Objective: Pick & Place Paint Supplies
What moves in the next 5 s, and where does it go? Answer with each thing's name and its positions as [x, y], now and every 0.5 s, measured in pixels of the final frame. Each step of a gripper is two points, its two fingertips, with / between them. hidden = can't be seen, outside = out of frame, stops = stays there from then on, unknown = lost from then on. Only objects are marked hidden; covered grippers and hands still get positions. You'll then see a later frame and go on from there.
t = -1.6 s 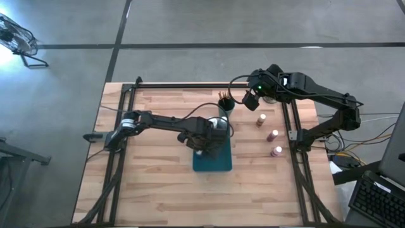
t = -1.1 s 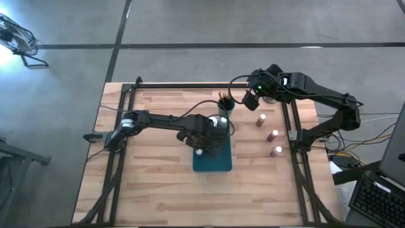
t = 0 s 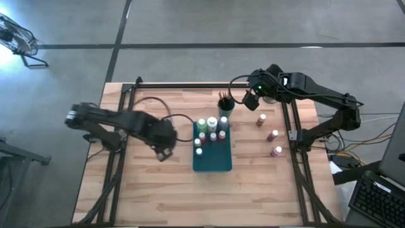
robot's left gripper: [160, 138]/[164, 145] [162, 126]/[164, 133] [167, 134]/[167, 138] [166, 138]/[166, 138] [164, 141]/[164, 142] stops
robot's right gripper: [247, 91]/[258, 78] [247, 91]/[258, 78] [247, 91]/[258, 78] [247, 91]/[258, 78] [247, 91]/[258, 78] [247, 91]/[258, 78] [247, 91]/[258, 78] [242, 87]/[254, 75] [233, 79]/[246, 67] [234, 79]/[246, 67] [243, 104]/[250, 94]

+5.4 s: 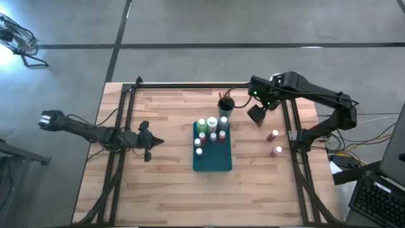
robot's right gripper: [257, 113]/[266, 104] [259, 120]/[268, 113] [260, 117]/[270, 109] [260, 116]/[269, 109] [258, 116]/[268, 108] [256, 119]/[265, 111] [258, 120]/[267, 113] [258, 120]/[266, 115] [258, 121]/[266, 116] [258, 122]/[266, 120] [256, 122]/[265, 119]

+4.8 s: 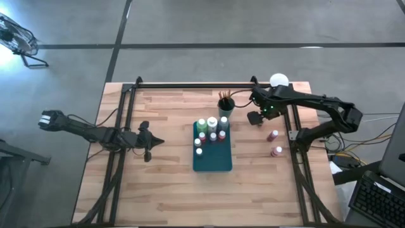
robot's right gripper: [258, 122]/[267, 119] [256, 119]/[264, 116] [258, 120]/[266, 118] [259, 121]/[265, 119] [259, 121]/[264, 119] [260, 121]/[264, 119] [258, 122]/[262, 121] [257, 126]/[260, 124] [255, 132]/[259, 129] [250, 134]/[254, 132] [245, 141]/[248, 138]

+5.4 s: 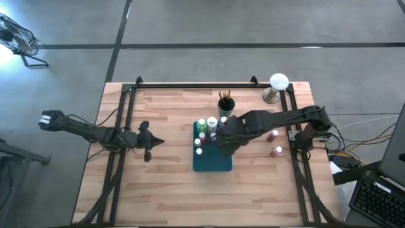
robot's right gripper: [235, 143]/[239, 140] [221, 149]/[225, 146] [215, 152]/[219, 149] [212, 151]/[216, 148] [212, 152]/[215, 148] [210, 149]/[214, 146] stops

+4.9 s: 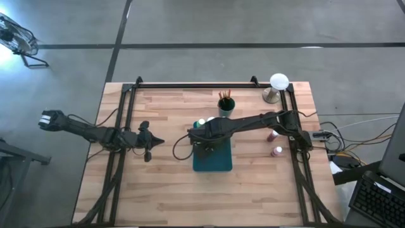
robot's right gripper: [208, 149]/[213, 145] [208, 149]/[213, 145] [206, 148]/[212, 143] [214, 141]/[217, 137] [226, 140]/[228, 138] [255, 137]/[260, 135] [272, 138]/[278, 135] [274, 140]/[279, 138] [275, 140]/[279, 138] [274, 138]/[280, 135] [274, 137]/[281, 133]

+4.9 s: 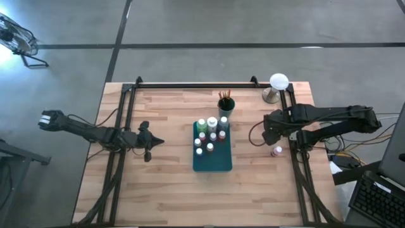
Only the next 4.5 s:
robot's right gripper: [274, 137]/[281, 133] [273, 136]/[279, 133] [271, 137]/[278, 133] [271, 136]/[278, 133] [270, 137]/[277, 134] [271, 136]/[277, 133] [271, 136]/[277, 134] [272, 135]/[276, 134] stops

